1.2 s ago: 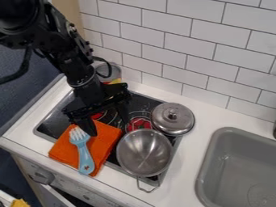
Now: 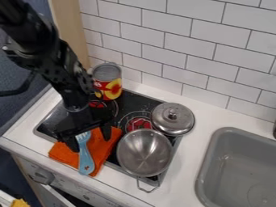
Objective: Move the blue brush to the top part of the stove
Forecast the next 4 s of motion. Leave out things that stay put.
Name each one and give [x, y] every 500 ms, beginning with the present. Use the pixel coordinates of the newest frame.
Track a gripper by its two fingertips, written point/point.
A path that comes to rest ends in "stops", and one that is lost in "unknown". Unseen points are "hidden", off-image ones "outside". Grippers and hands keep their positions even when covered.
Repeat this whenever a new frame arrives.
blue brush: [82, 150] [82, 150] [84, 149] [86, 140] [92, 118] [113, 97] [136, 89] [138, 95] [135, 101]
black robot gripper: [76, 151]/[107, 140] [73, 158]/[103, 147] [77, 157]/[97, 151] [81, 148]/[96, 143] [88, 128]/[102, 122] [111, 107]/[123, 102] [132, 98]/[145, 94] [133, 103]/[147, 99] [125, 110]/[146, 105]

